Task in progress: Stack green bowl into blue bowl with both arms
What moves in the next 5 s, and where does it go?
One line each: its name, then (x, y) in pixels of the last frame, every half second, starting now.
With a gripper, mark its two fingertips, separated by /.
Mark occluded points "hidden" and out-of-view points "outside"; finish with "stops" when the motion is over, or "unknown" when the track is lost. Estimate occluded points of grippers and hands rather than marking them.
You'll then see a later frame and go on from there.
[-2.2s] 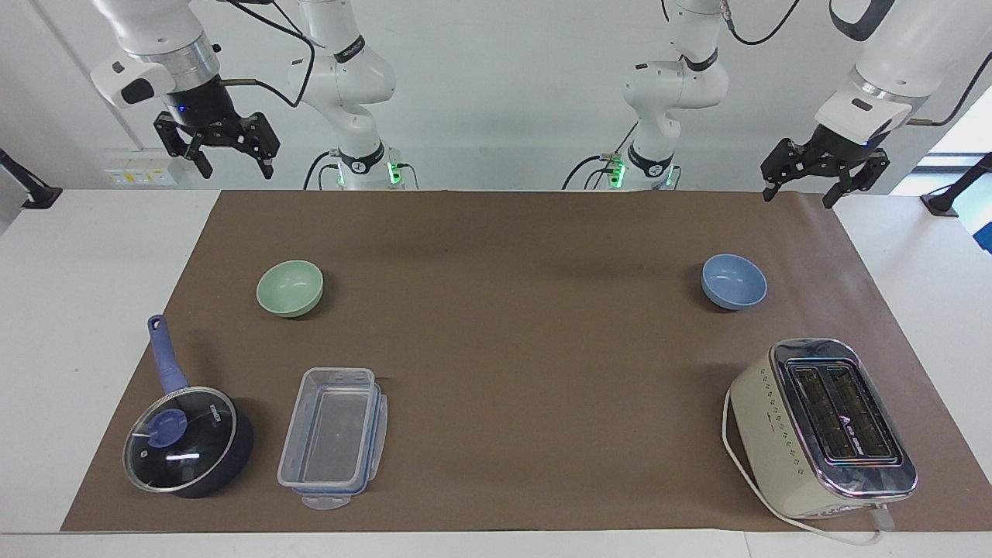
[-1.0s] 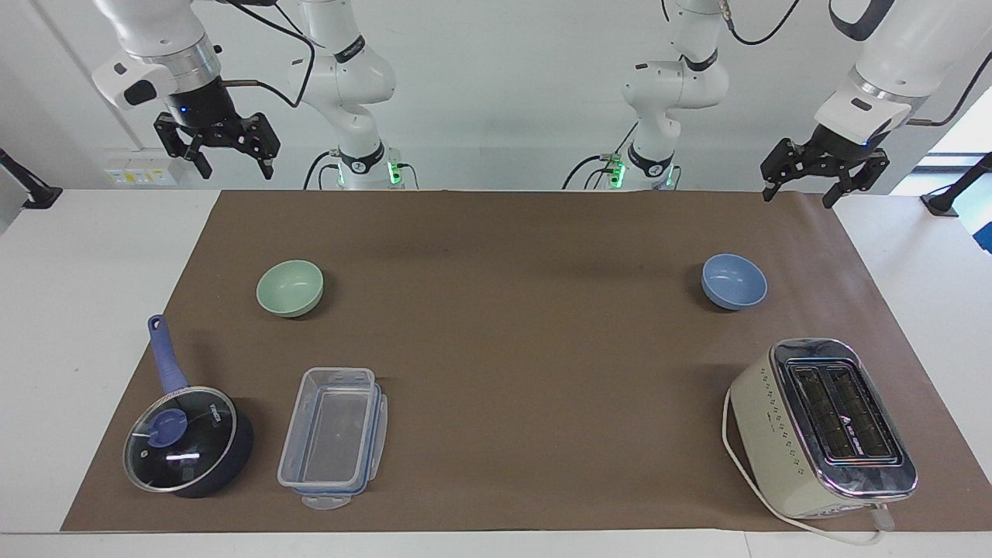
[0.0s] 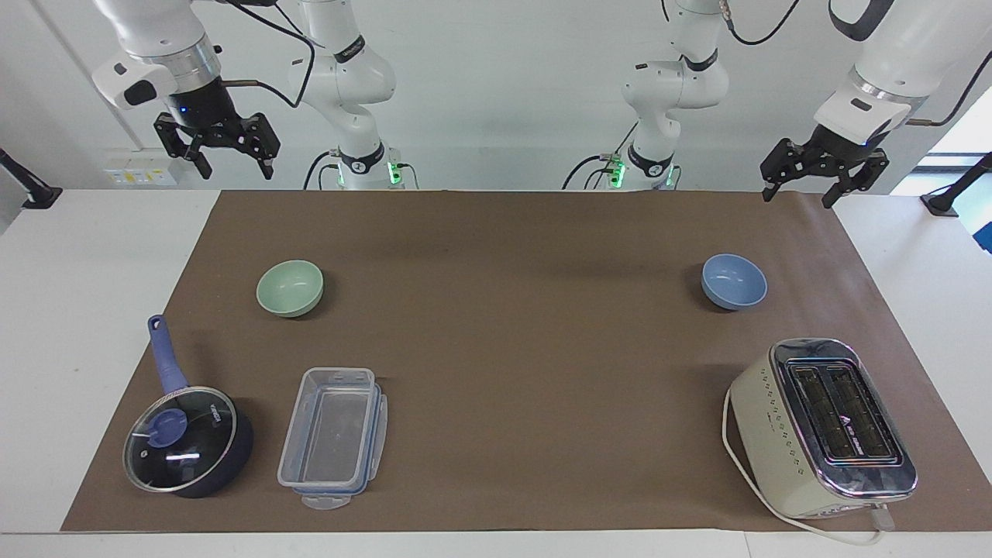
robot's left gripper: (771, 197)/(826, 203) (770, 198)/(826, 203) (770, 197)/(826, 203) (773, 197)/(828, 203) (775, 198)/(830, 204) (773, 198)/(828, 204) (781, 231)/(829, 239) (789, 255)/(830, 266) (782, 275)/(811, 284) (758, 284)/(778, 289) (757, 288)/(761, 290)

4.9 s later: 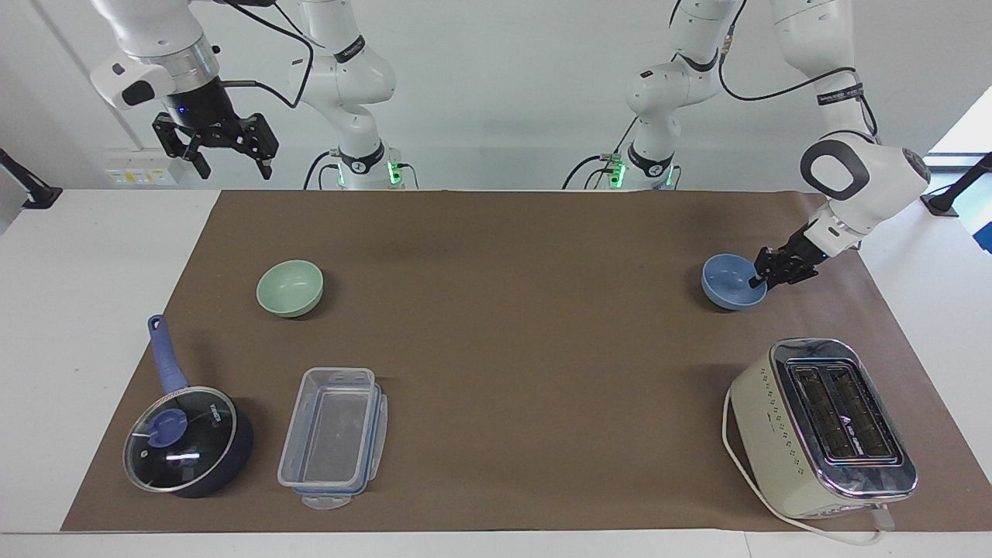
blue bowl: (733, 282) (728, 276) (705, 271) (622, 280) (559, 277) (523, 277) stops
robot's left gripper: (754, 287)/(766, 290) (761, 288)/(762, 289) (734, 281)/(736, 282) (647, 288)/(649, 288) (580, 280)/(581, 280) (547, 279)/(549, 279) (540, 280)/(555, 280) (560, 273)/(600, 275) (647, 257)/(692, 262) (723, 231)/(779, 237) (749, 225)/(807, 231)
robot's right gripper: (209, 175)/(266, 175) (209, 175)/(266, 175) (208, 175)/(265, 175) (207, 175)/(264, 176) (207, 175)/(264, 176) (207, 175)/(264, 176) (204, 176)/(261, 177) (211, 208)/(265, 209) (228, 252)/(278, 251) (232, 280)/(277, 279) (239, 289)/(282, 288)

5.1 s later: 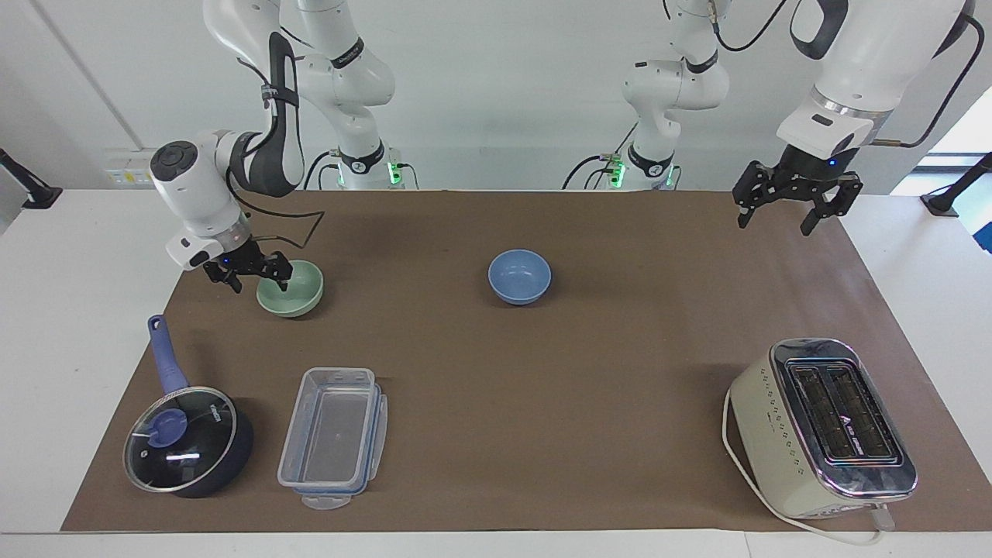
green bowl: (290, 288) (290, 288) (290, 288) (294, 297) (291, 277) (317, 266) (388, 262) (450, 258) (505, 256) (519, 262) (519, 264)
robot's right gripper: (240, 290)/(283, 289) (241, 295)/(282, 294) (254, 298)/(273, 297) (263, 298)/(265, 298) (255, 279)/(257, 279) (278, 270)/(280, 270) (353, 265)/(355, 265) (435, 259)/(437, 259) (472, 258)/(475, 258) (487, 263)/(489, 263) (487, 265)/(489, 265)

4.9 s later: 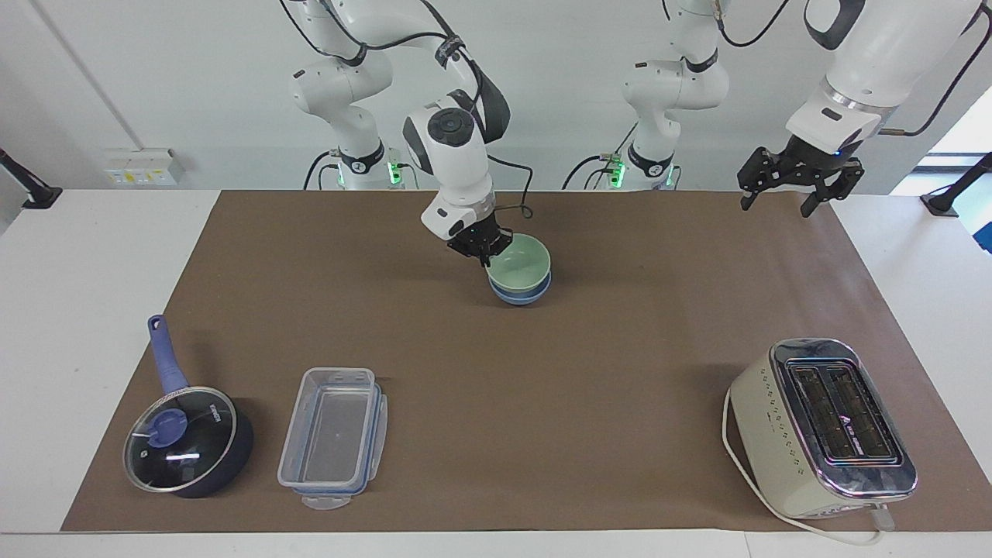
robot's right gripper: (485, 264)/(487, 264) (491, 266)/(493, 266) (489, 269)/(491, 269) (488, 269)/(490, 268) (489, 269)/(491, 269) (490, 270)/(492, 270) (482, 270)/(503, 269) (461, 271)/(503, 268) (398, 268)/(445, 268) (318, 236)/(368, 237) (276, 219)/(325, 221)

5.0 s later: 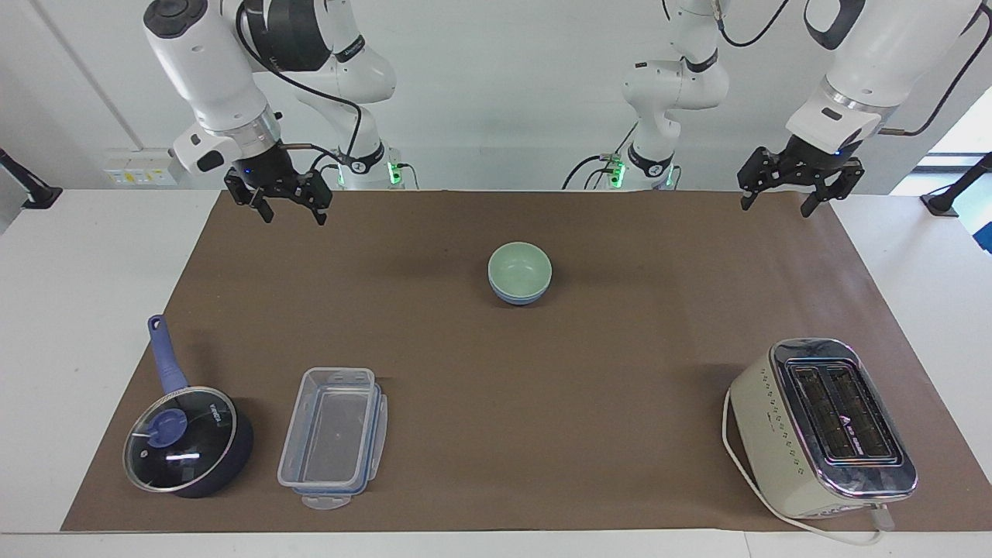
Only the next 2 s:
robot's right gripper: (273, 219)/(322, 221) (243, 207)/(294, 210) (215, 179)/(267, 186) (214, 178)/(265, 185) unknown

